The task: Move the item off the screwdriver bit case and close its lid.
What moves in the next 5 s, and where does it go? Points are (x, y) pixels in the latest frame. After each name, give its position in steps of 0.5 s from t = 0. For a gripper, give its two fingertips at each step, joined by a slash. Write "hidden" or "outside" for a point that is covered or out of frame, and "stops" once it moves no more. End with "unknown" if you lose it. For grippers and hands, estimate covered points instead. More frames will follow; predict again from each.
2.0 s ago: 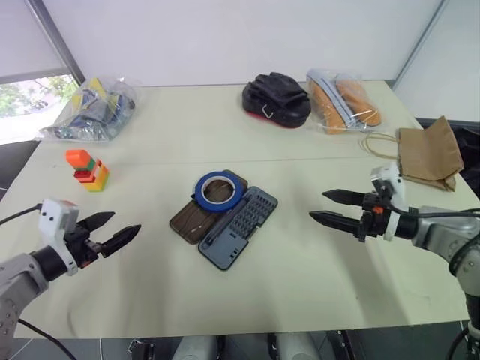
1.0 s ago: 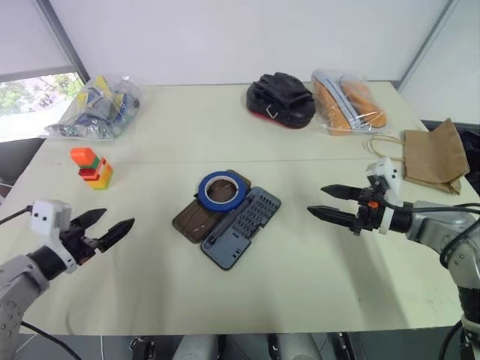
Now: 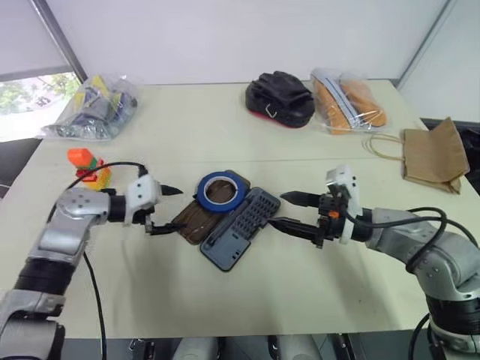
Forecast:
blue tape roll: (221, 191) (222, 190) (221, 177) (205, 136) (151, 134) (143, 151) (149, 154) stops
screwdriver bit case with translucent lid: (227, 219) (227, 219) (227, 219) (227, 219) (227, 219) (227, 219) (227, 219) (226, 219) (224, 219) (222, 218) (227, 208)
left gripper: (183, 192)/(187, 225) (205, 185)/(208, 213) (211, 180)/(212, 186) (201, 140)/(203, 144) (152, 138)/(155, 141) (137, 135)/(162, 152) (146, 135)/(170, 153) (148, 155)/(170, 168) (167, 179)/(179, 188) (186, 204)/(189, 208) (203, 175)/(204, 178)
right gripper: (280, 196)/(266, 220) (282, 196)/(267, 219) (284, 192)/(267, 215) (283, 190)/(265, 211) (277, 191)/(260, 211) (278, 191)/(261, 212) (282, 190)/(265, 211) (289, 186)/(271, 207) (294, 183)/(276, 204) (299, 181)/(281, 202) (301, 182)/(283, 202)

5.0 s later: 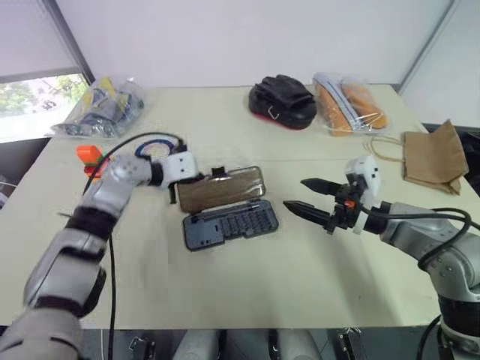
screwdriver bit case with translucent lid: (227, 208) (238, 232) (237, 224) (234, 224) (231, 224) (233, 224) (234, 224) (233, 225) (232, 225) stops
left gripper: (203, 175)/(204, 178) (227, 190)/(227, 193) (223, 189)/(221, 195) (213, 155)/(216, 180) (201, 156)/(208, 177) (199, 225)/(201, 231) (198, 243)/(199, 246) (199, 242)/(200, 245) (201, 245)/(202, 248) (187, 222)/(189, 225) (164, 183)/(165, 186)
right gripper: (301, 182)/(283, 202) (305, 187)/(285, 207) (303, 183)/(283, 202) (299, 184)/(281, 203) (293, 177)/(275, 196) (285, 159)/(266, 178) (272, 172)/(257, 190) (266, 185)/(261, 194) (261, 187)/(260, 191) (261, 185)/(261, 188) (262, 184)/(262, 187)

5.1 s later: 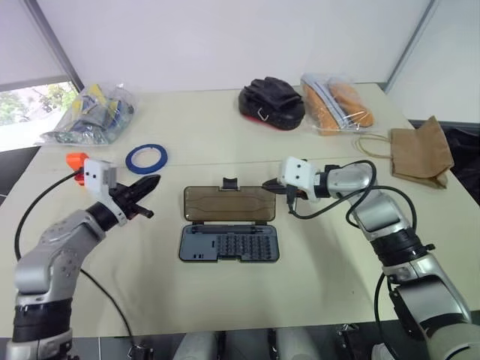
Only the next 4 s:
screwdriver bit case with translucent lid: (229, 223) (228, 222) (230, 225) (229, 239) stops
left gripper: (159, 175)/(161, 178) (189, 188)/(191, 192) (195, 199)/(196, 202) (203, 210)/(203, 214) (218, 167)/(219, 169) (239, 209)/(239, 211) (233, 220)/(231, 222) (242, 214)/(240, 216) (251, 208)/(250, 211)
right gripper: (263, 184)/(262, 187) (262, 179)/(260, 188) (272, 149)/(265, 180) (292, 114)/(281, 130) (242, 218)/(236, 235) (222, 260)/(222, 264) (224, 257)/(224, 262) (228, 254)/(228, 259) (233, 251)/(233, 256)

